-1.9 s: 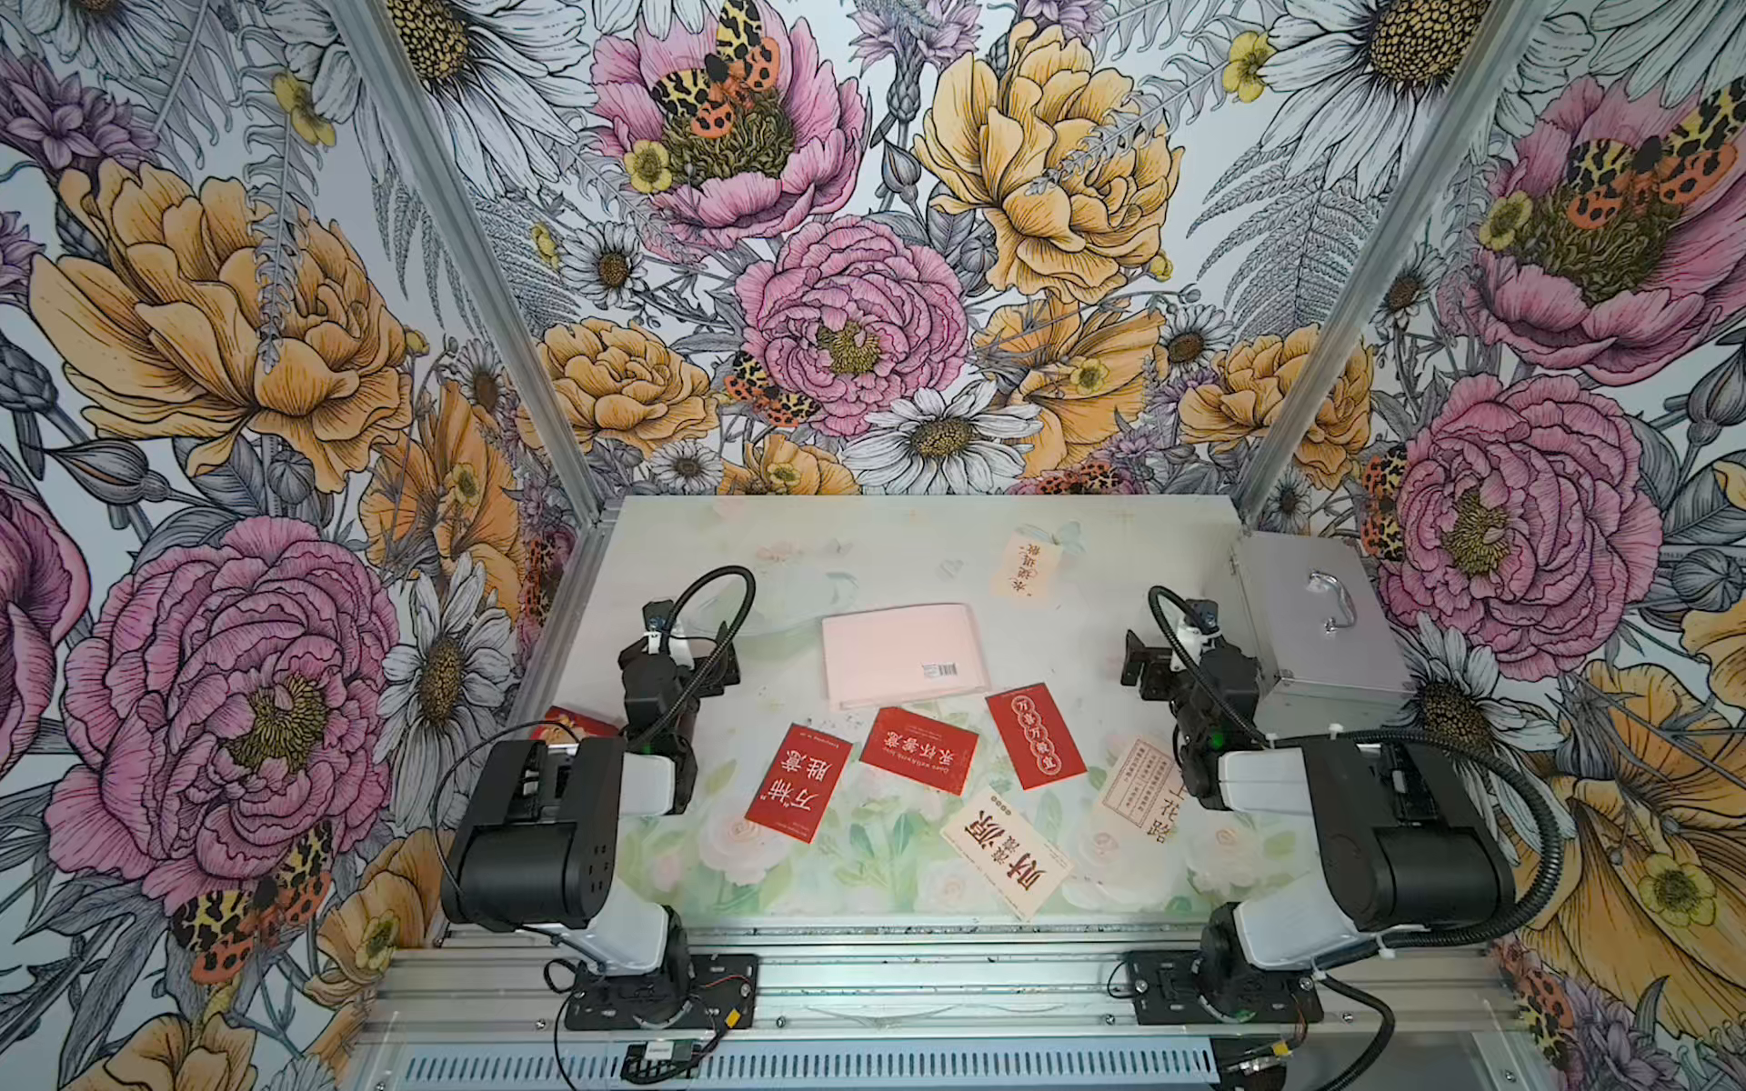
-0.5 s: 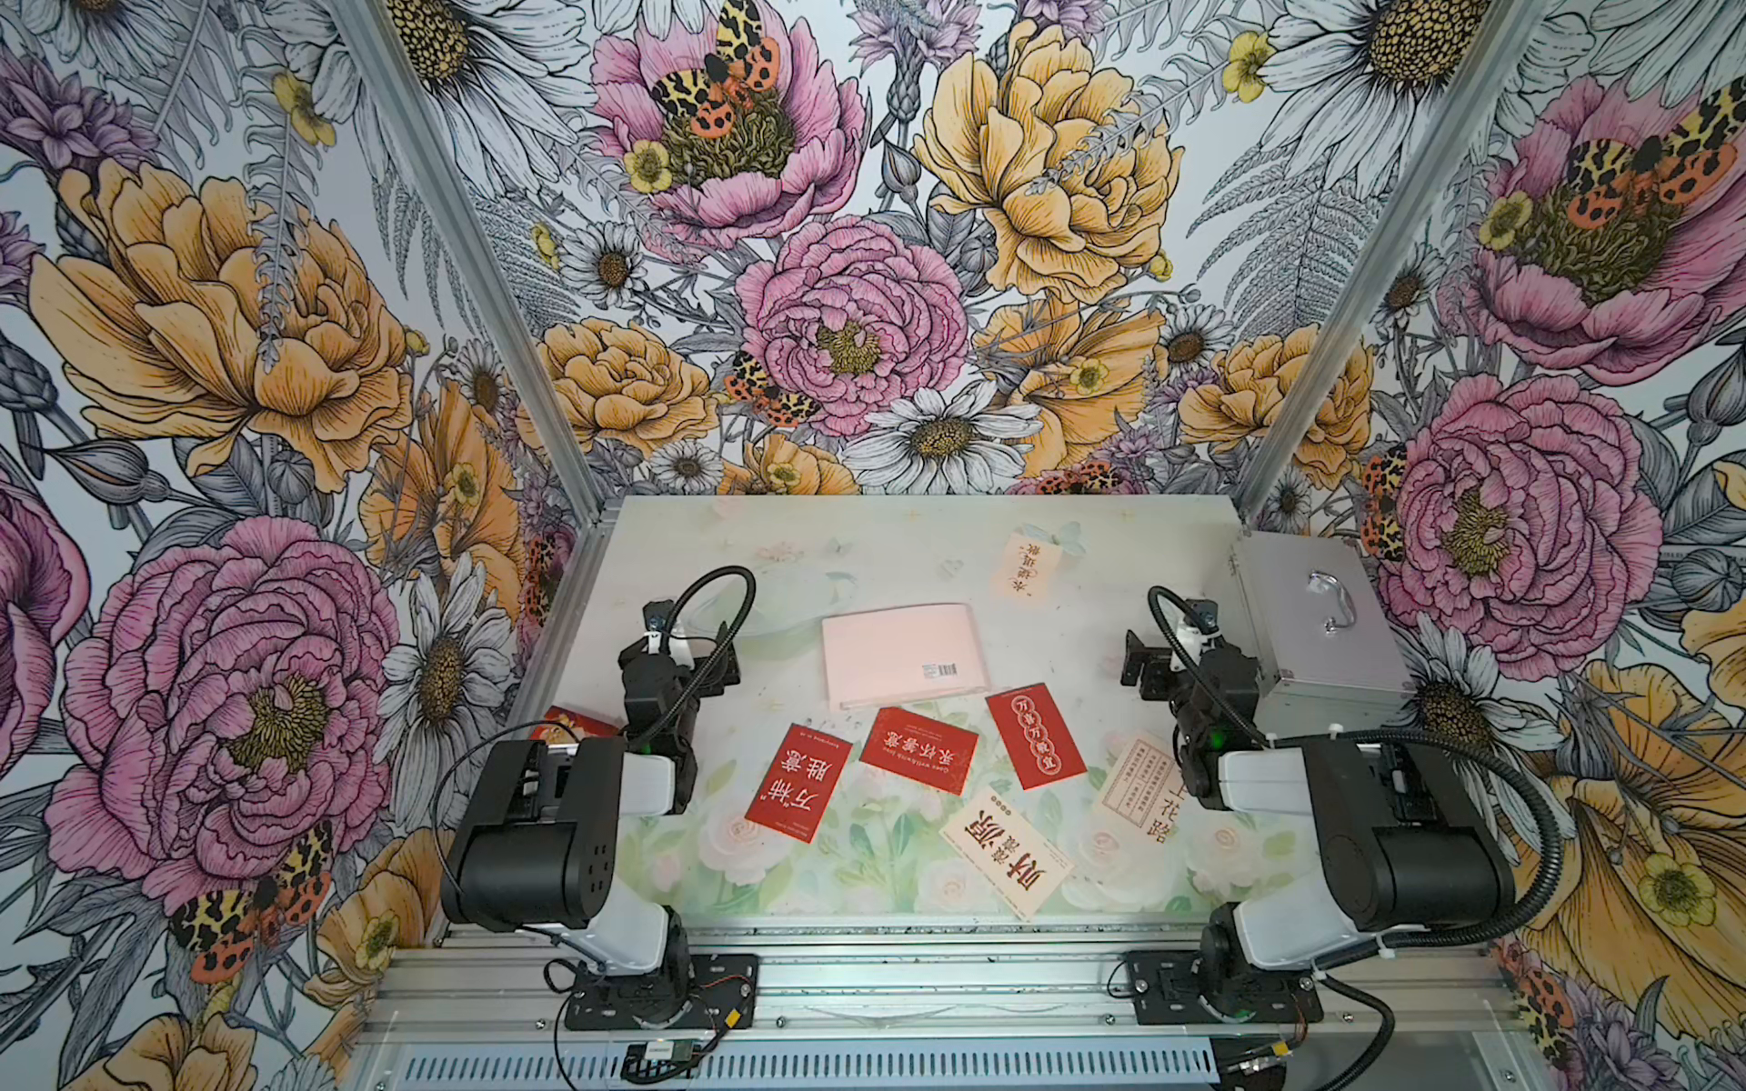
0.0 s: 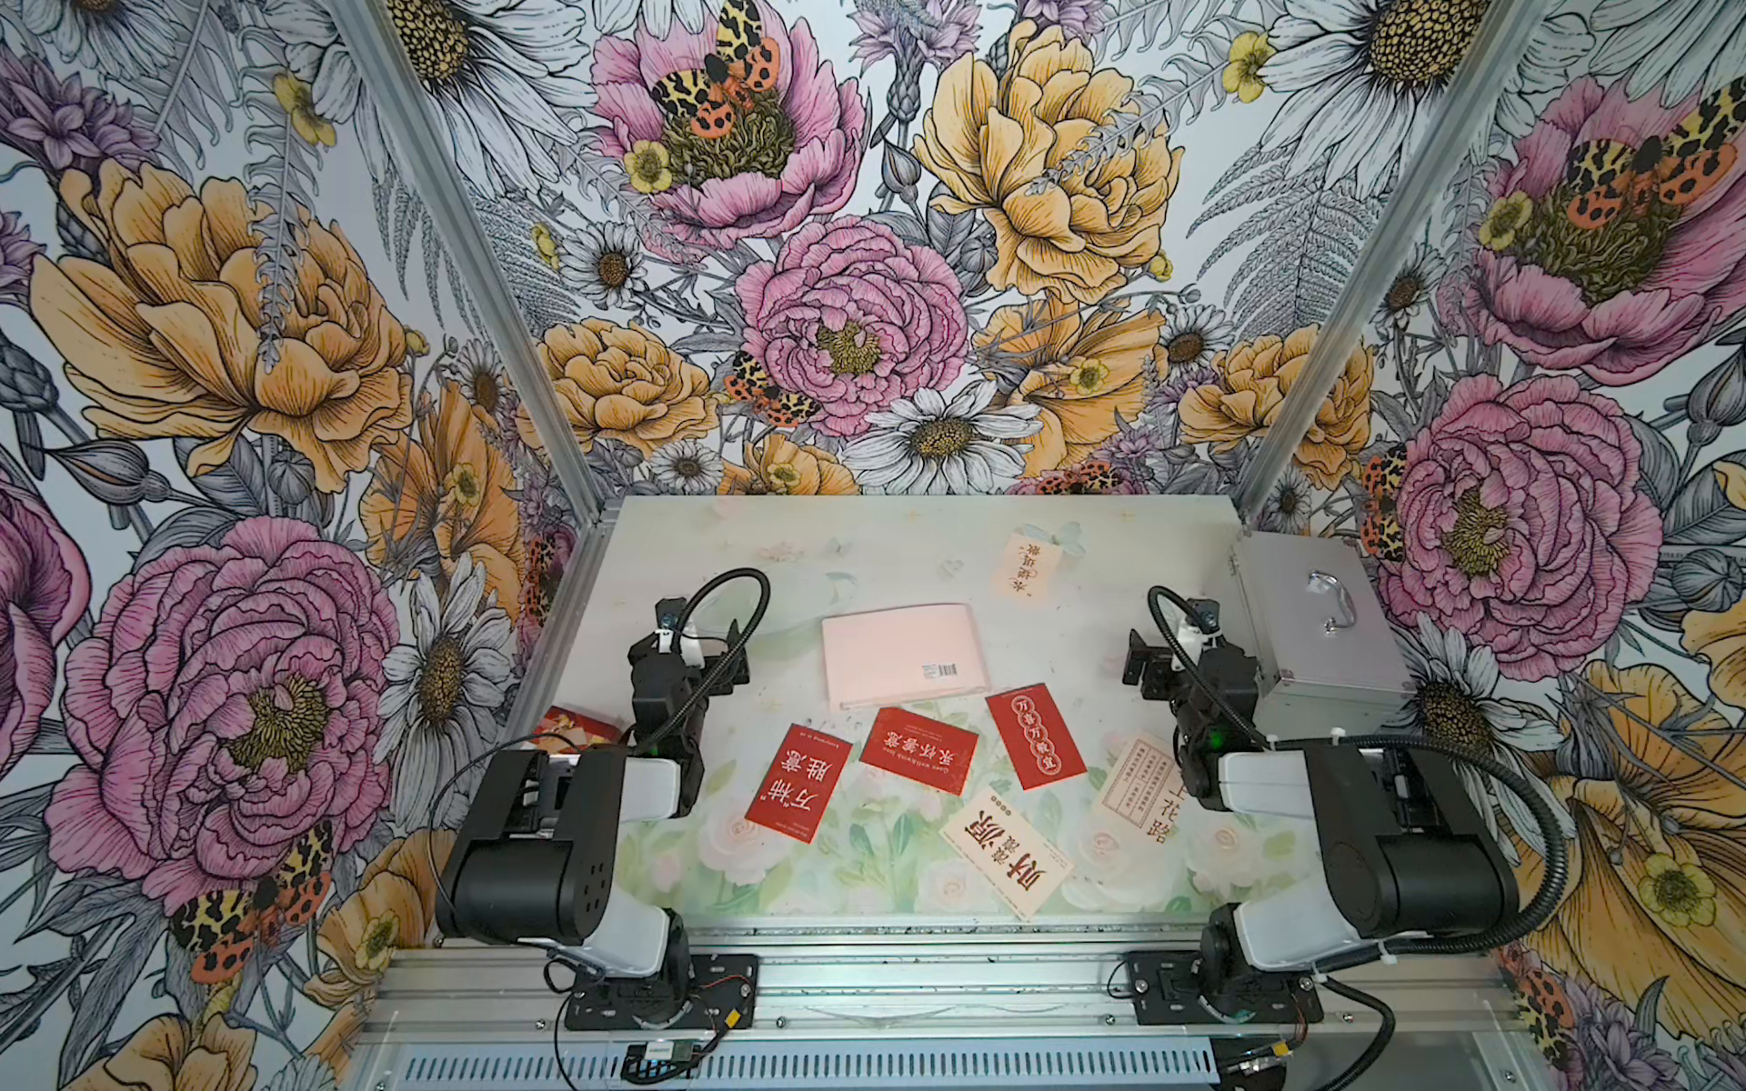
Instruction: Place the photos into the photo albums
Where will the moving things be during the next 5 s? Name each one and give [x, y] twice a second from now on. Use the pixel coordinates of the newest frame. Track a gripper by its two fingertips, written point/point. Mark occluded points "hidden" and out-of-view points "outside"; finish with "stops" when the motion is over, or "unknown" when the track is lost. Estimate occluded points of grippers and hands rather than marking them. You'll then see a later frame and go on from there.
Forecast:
pink photo album: [903, 655] [903, 655] [903, 655] [903, 655] [903, 655] [903, 653] [900, 649] [898, 640] [902, 634] [921, 632] [957, 643]
robot's left gripper: [666, 629]/[733, 625] [652, 598]/[720, 584] [752, 613]/[812, 603] [771, 655]/[821, 633] [800, 683]/[835, 653] [838, 670]/[864, 648] [836, 642]/[858, 624] [837, 624]/[853, 610] [871, 602]/[888, 589] [987, 589]/[1009, 577] [1056, 629]/[1077, 617]
robot's right gripper: [1135, 633]/[1204, 637] [1177, 591]/[1245, 613] [1070, 664]/[1130, 680] [1001, 689]/[1062, 690] [949, 656]/[1005, 657] [943, 662]/[984, 663] [906, 671]/[935, 670] [911, 662]/[941, 662] [995, 657]/[1013, 661] [1042, 649]/[1057, 655] [1113, 644]/[1127, 651]

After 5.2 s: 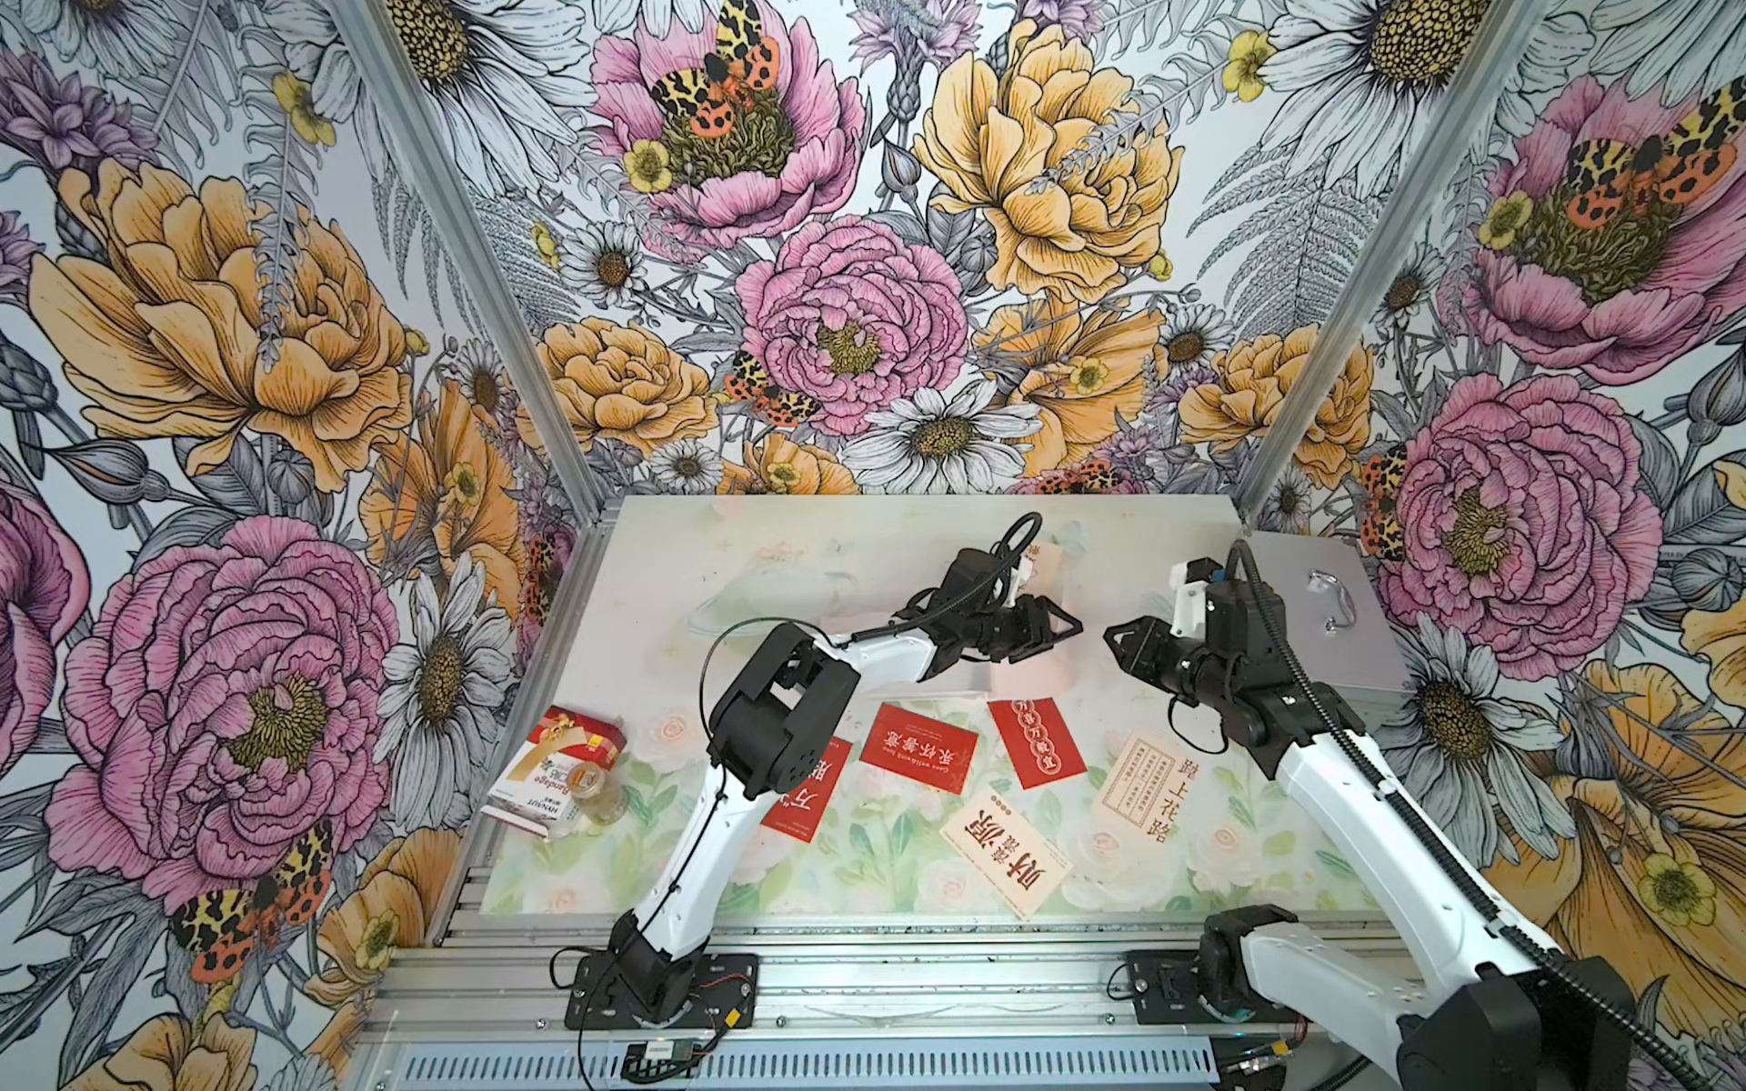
pink photo album: [969, 646] [969, 646] [973, 638] [969, 636] [974, 642] [977, 649] [979, 649] [994, 645] [1021, 638] stops
robot's left gripper: [1059, 638]/[1080, 626] [1061, 632]/[1086, 618] [1075, 594]/[1102, 577] [1046, 594]/[1070, 578] [983, 603]/[1006, 588] [855, 621]/[886, 604] [834, 668]/[867, 651] [874, 663]/[903, 651] [923, 649]/[944, 635] [954, 609]/[968, 597] [953, 597]/[962, 589]
robot's right gripper: [1106, 634]/[1120, 640] [1088, 644]/[1106, 652] [1087, 635]/[1104, 643] [1053, 629]/[1067, 635] [1058, 642]/[1069, 646] [1042, 659]/[1055, 664] [1041, 657]/[1055, 662] [1039, 659]/[1053, 663] [1036, 667]/[1048, 671] [1023, 664]/[1035, 670] [1042, 658]/[1053, 665]

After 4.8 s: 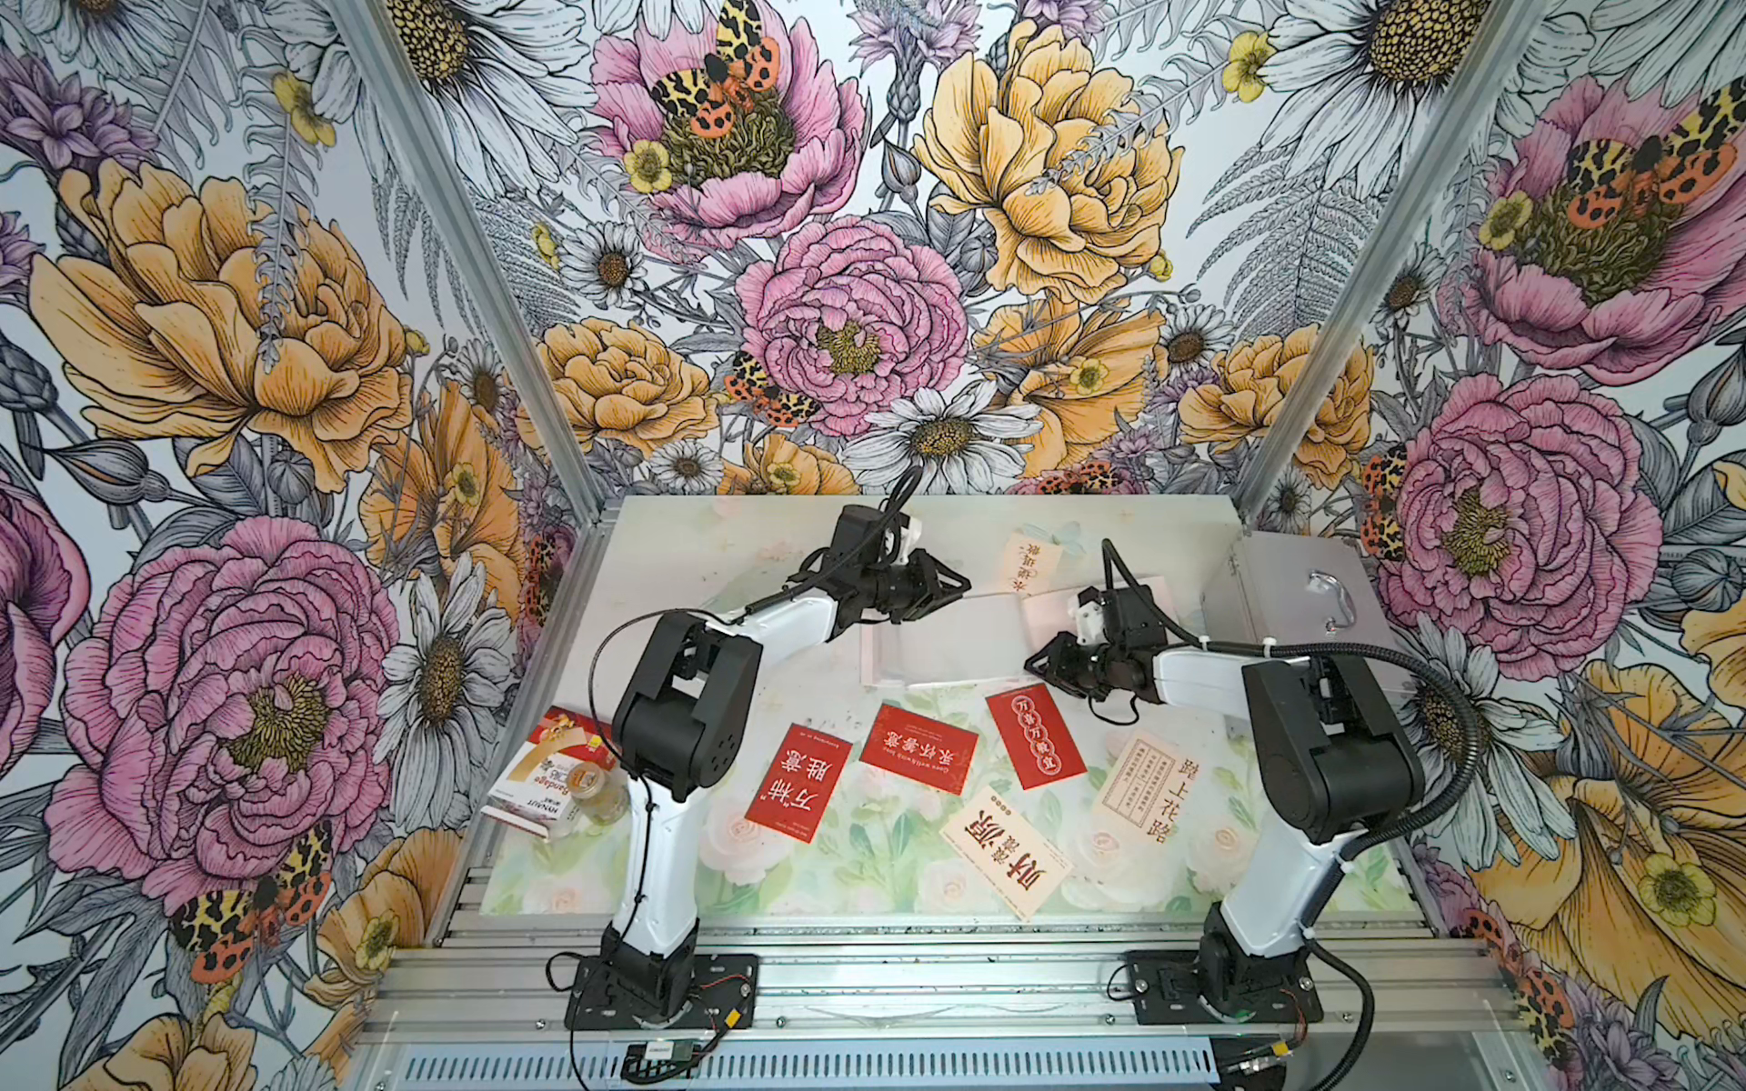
pink photo album: [1020, 636] [1023, 636] [1018, 633] [1013, 631] [998, 629] [969, 627] [941, 629] stops
robot's left gripper: [962, 591]/[969, 584] [883, 632]/[898, 618] [882, 640]/[902, 629] [903, 642]/[923, 631] [925, 633]/[926, 632] [891, 615]/[892, 614] [913, 588]/[915, 588] [1008, 595]/[1033, 586] [965, 586]/[997, 574] [794, 649]/[826, 632] [805, 658]/[834, 644]
robot's right gripper: [1029, 664]/[1039, 670] [1032, 653]/[1044, 659] [1029, 655]/[1041, 661] [1016, 650]/[1027, 656] [998, 650]/[1009, 655] [1021, 650]/[1033, 656] [1037, 658]/[1050, 664] [1040, 665]/[1054, 671] [1062, 658]/[1076, 664] [1039, 647]/[1054, 652] [1035, 655]/[1049, 659]

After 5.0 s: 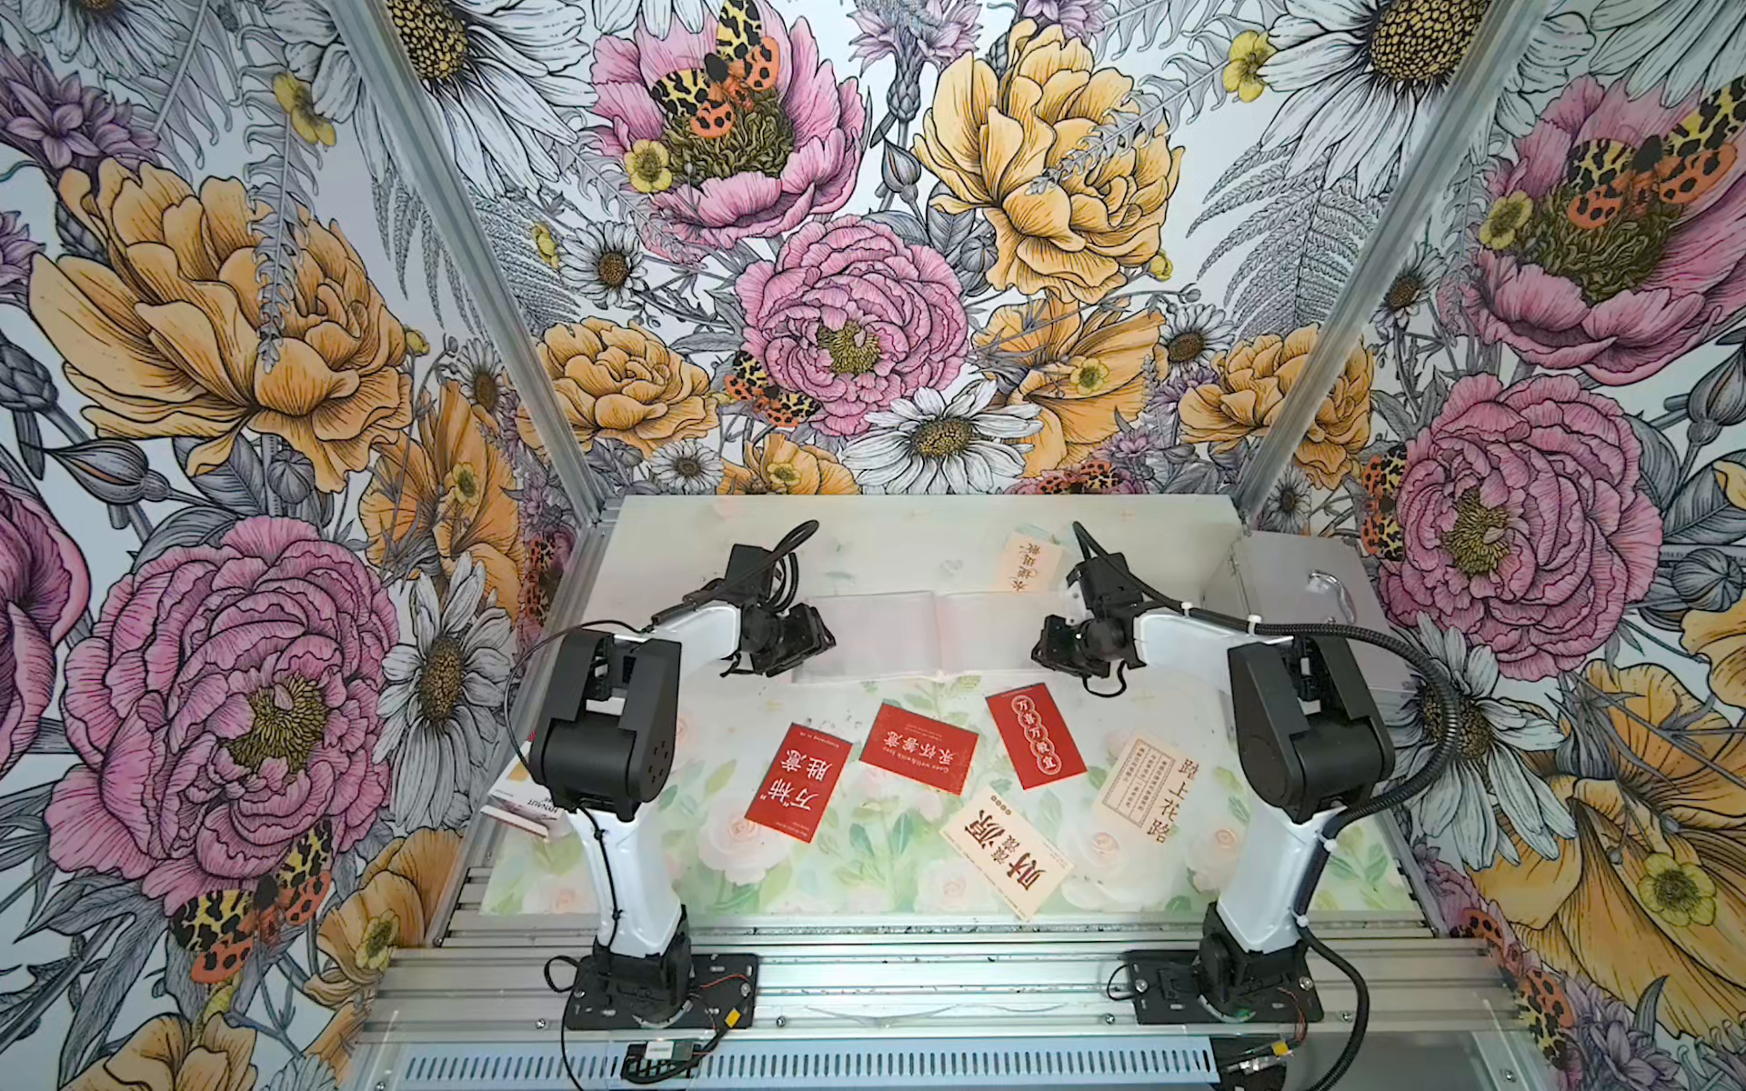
robot's left gripper: [805, 658]/[834, 644] [828, 653]/[856, 639] [888, 637]/[913, 623] [929, 624]/[953, 610] [977, 609]/[1002, 595] [1021, 612]/[1047, 598] [1034, 619]/[1064, 606] [965, 596]/[996, 582] [835, 632]/[866, 614] [781, 669]/[812, 649] [771, 671]/[800, 650]
robot's right gripper: [1035, 655]/[1049, 659] [1019, 641]/[1033, 645] [1016, 640]/[1029, 645] [1038, 650]/[1053, 656] [1066, 640]/[1081, 646] [1080, 626]/[1095, 632] [1093, 616]/[1108, 622] [1082, 628]/[1097, 635] [1009, 646]/[1026, 650] [929, 579]/[945, 582] [897, 576]/[913, 579]

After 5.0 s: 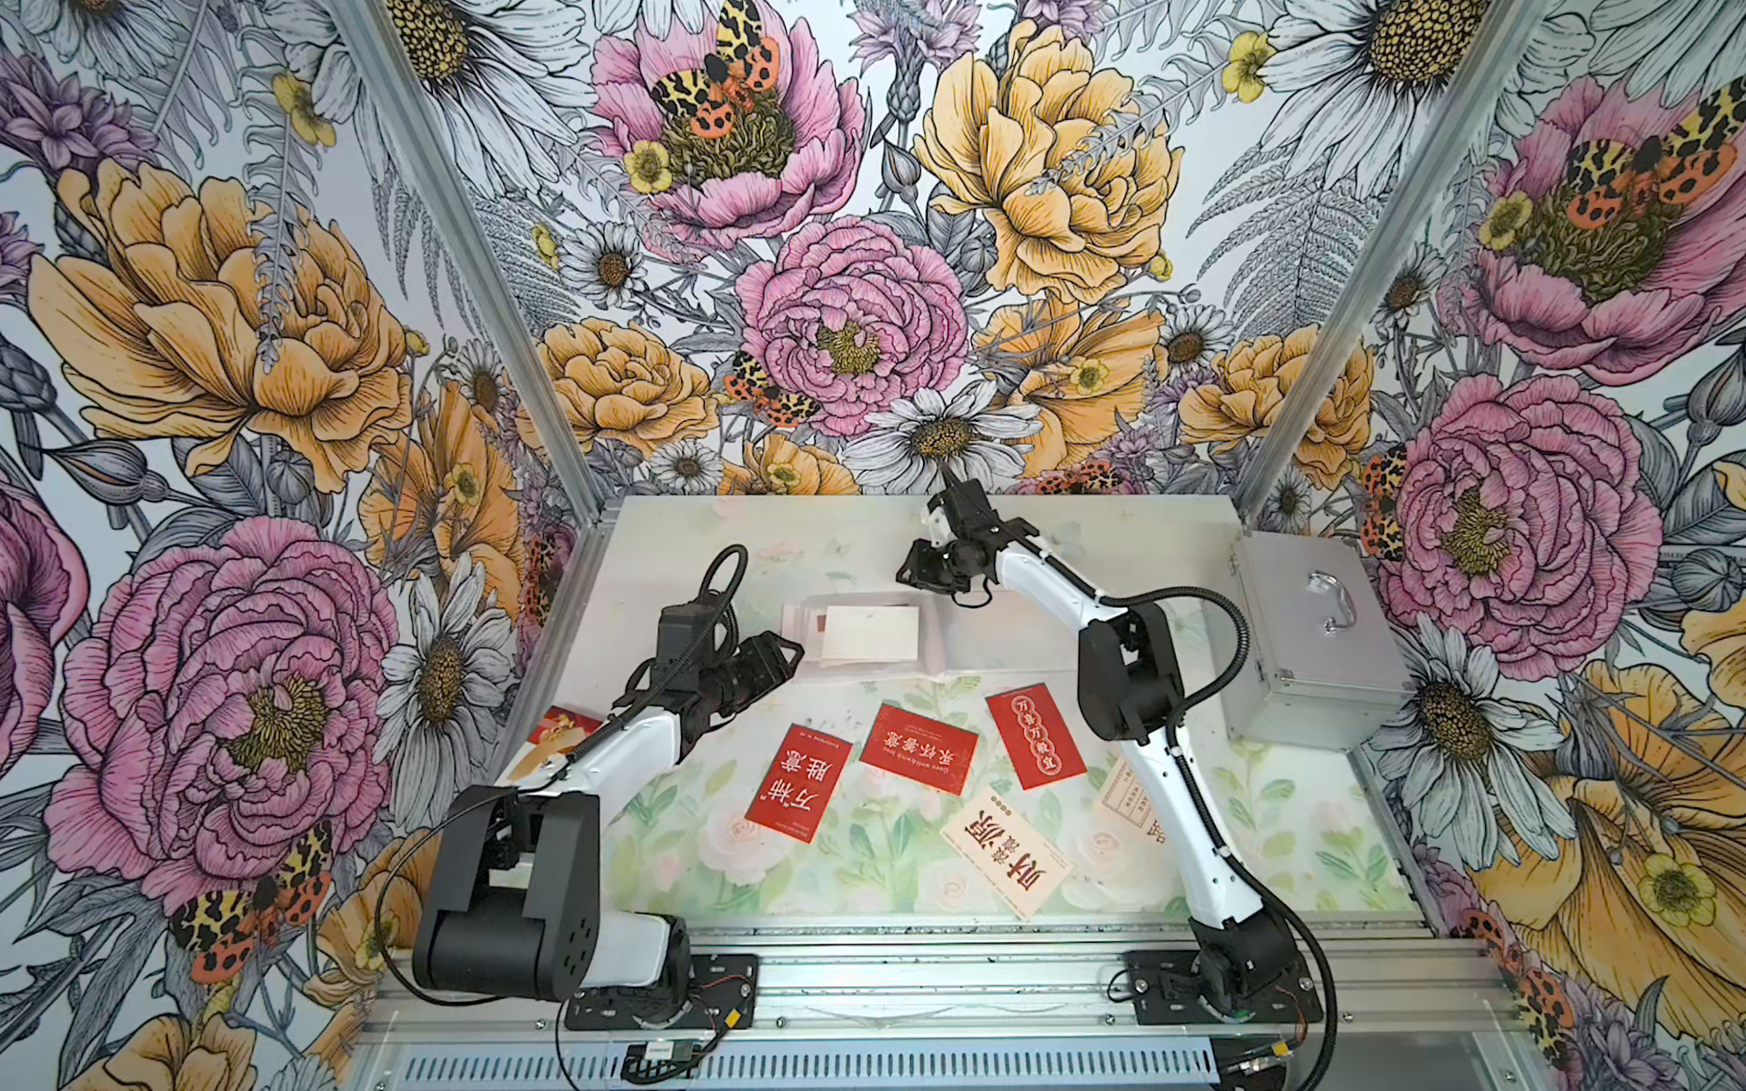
robot's left gripper: [771, 671]/[800, 650] [771, 675]/[801, 654] [770, 679]/[800, 659] [779, 681]/[807, 662] [846, 721]/[877, 707] [847, 704]/[875, 689] [855, 699]/[886, 687] [910, 791]/[947, 787] [932, 844]/[968, 836] [950, 839]/[981, 830] [955, 837]/[984, 828]
robot's right gripper: [897, 576]/[913, 579] [896, 597]/[912, 599] [892, 611]/[908, 612] [897, 588]/[915, 589] [928, 642]/[946, 642] [973, 690]/[993, 691] [1014, 784]/[1038, 788] [1052, 845]/[1085, 857] [1043, 857]/[1076, 867] [1038, 855]/[1071, 864] [1020, 841]/[1047, 852]

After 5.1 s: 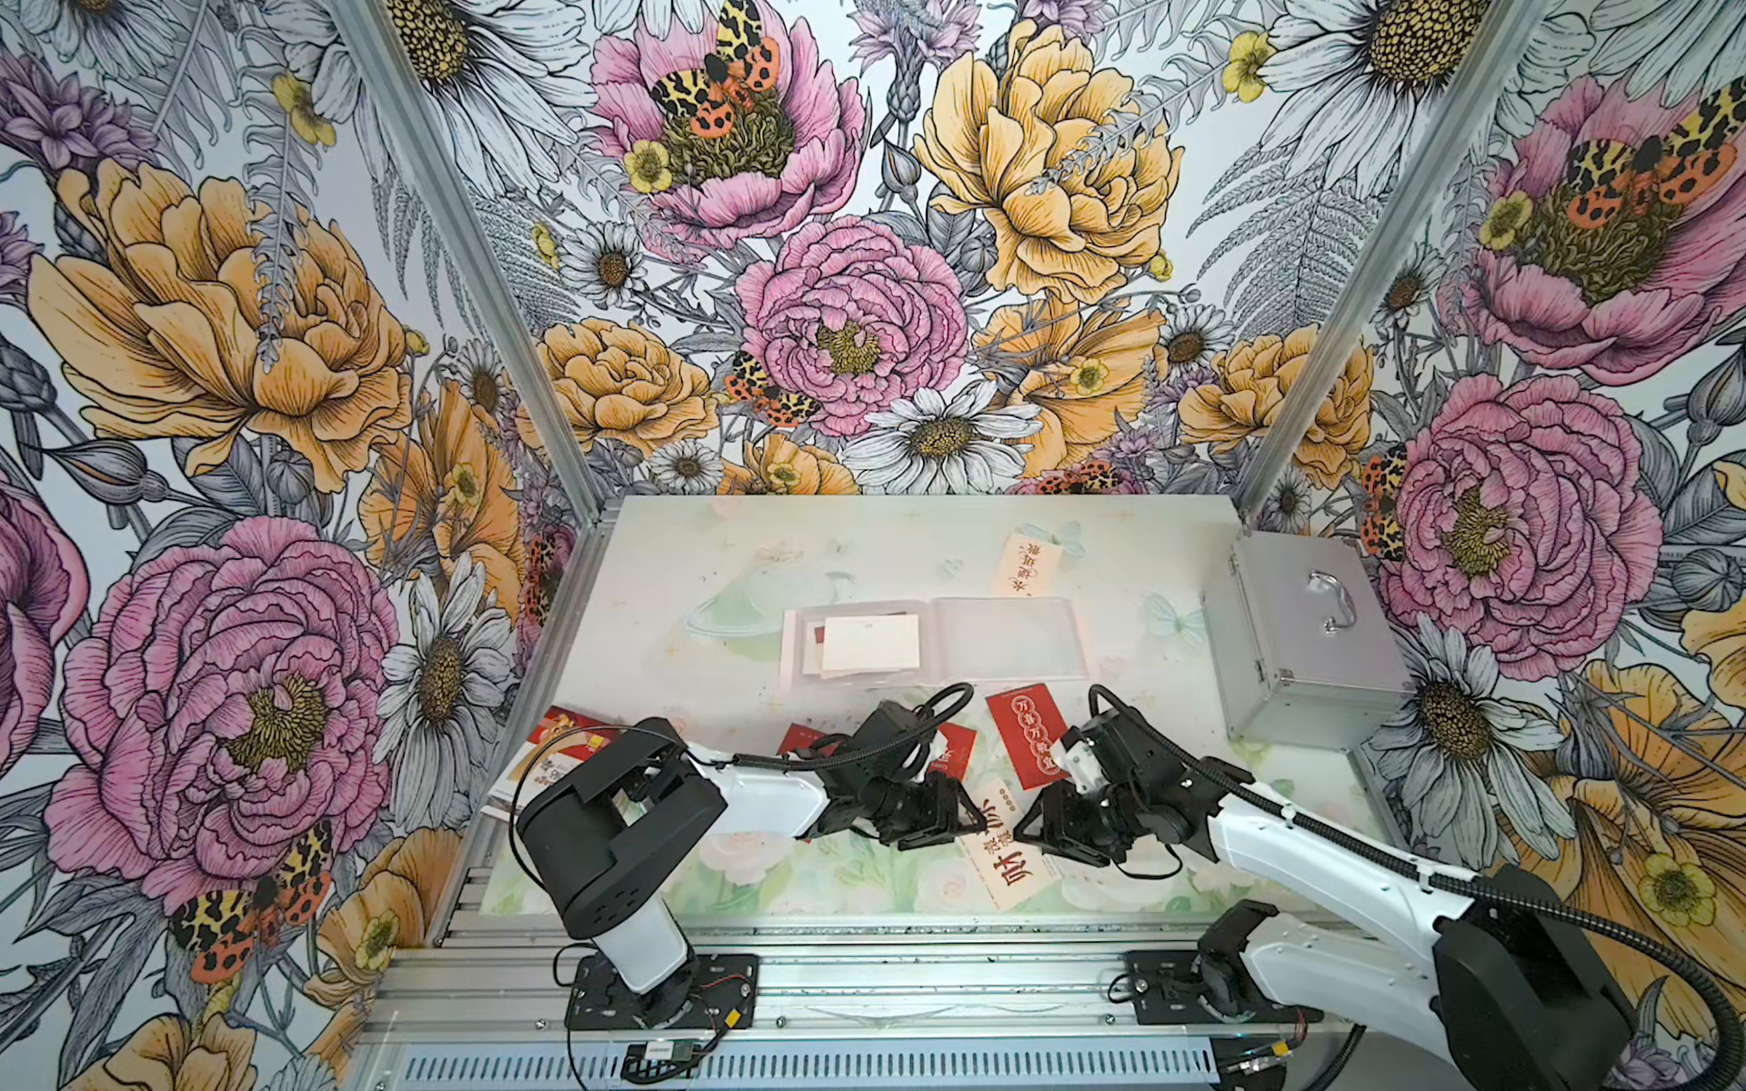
cream card with large Chinese characters: [999, 843] [1001, 843] [1007, 846] [1007, 846] [1005, 829] [1003, 809] [993, 779] [971, 736] stops
robot's left gripper: [954, 837]/[984, 827] [953, 836]/[982, 827] [963, 832]/[991, 822] [972, 828]/[998, 818] [974, 826]/[1000, 816] [946, 804]/[972, 792] [886, 693]/[910, 683] [908, 680]/[930, 676] [924, 682]/[944, 681] stops
robot's right gripper: [1015, 836]/[1041, 847] [1035, 839]/[1063, 848] [1016, 844]/[1042, 852] [1019, 832]/[1037, 839] [1013, 828]/[1020, 831] [1022, 827]/[1023, 827] [1012, 762]/[1012, 762] [993, 727]/[993, 727] [984, 726]/[985, 726] stops

